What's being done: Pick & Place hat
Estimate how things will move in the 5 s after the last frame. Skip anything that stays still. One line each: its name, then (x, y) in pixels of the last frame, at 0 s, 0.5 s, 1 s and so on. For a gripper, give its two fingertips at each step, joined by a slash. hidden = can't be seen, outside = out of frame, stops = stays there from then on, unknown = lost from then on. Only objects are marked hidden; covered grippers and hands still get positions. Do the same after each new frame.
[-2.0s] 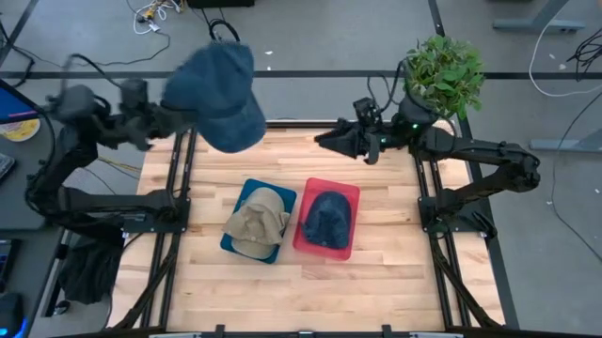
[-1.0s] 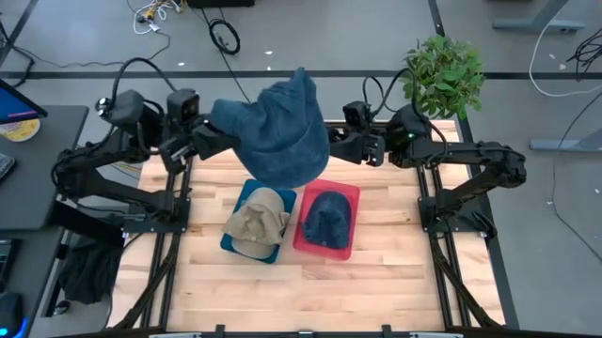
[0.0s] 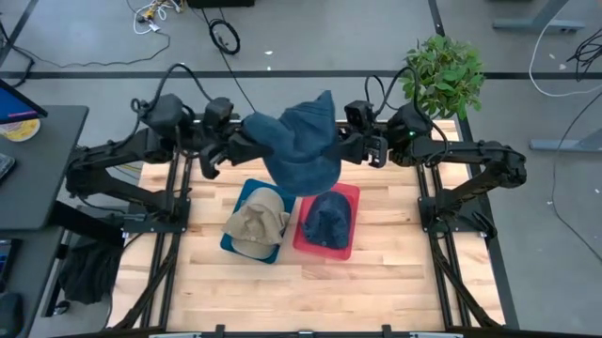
blue denim cap: (298, 145) (301, 144) (331, 130) (347, 155) (337, 192) (326, 212) (322, 219) (321, 223) (325, 224) stops
robot's left gripper: (271, 149)/(271, 149) (270, 133)/(265, 138) (215, 108)/(206, 119) (208, 102)/(204, 112) (224, 104)/(221, 113) (226, 108)/(223, 117) stops
robot's right gripper: (323, 152)/(310, 148) (317, 153)/(316, 153) (336, 139)/(336, 139) (351, 166)/(351, 166) (339, 194)/(339, 194) (323, 216)/(323, 216) (318, 224)/(318, 224) (316, 233)/(317, 233) (324, 233)/(328, 232) (344, 223)/(349, 223) (346, 211)/(347, 210)

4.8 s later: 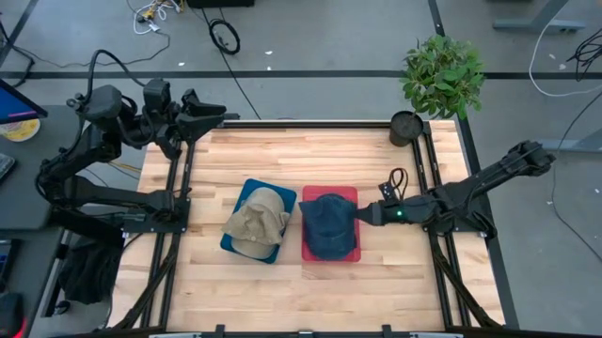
robot's left gripper: (227, 109)/(223, 118) (226, 108)/(223, 117) (226, 108)/(223, 117) (220, 110)/(216, 119) (199, 106)/(195, 117) (209, 132)/(204, 146) (197, 143)/(191, 158) (219, 151)/(213, 165) (232, 169)/(228, 183) (219, 179)/(214, 191) (215, 187)/(209, 199)
robot's right gripper: (348, 213)/(351, 213) (340, 214)/(340, 214) (337, 224)/(337, 224) (329, 219)/(329, 219) (324, 200)/(324, 200) (324, 192)/(324, 191) (364, 179)/(363, 178) (386, 164)/(387, 163) (378, 169)/(379, 167) stops

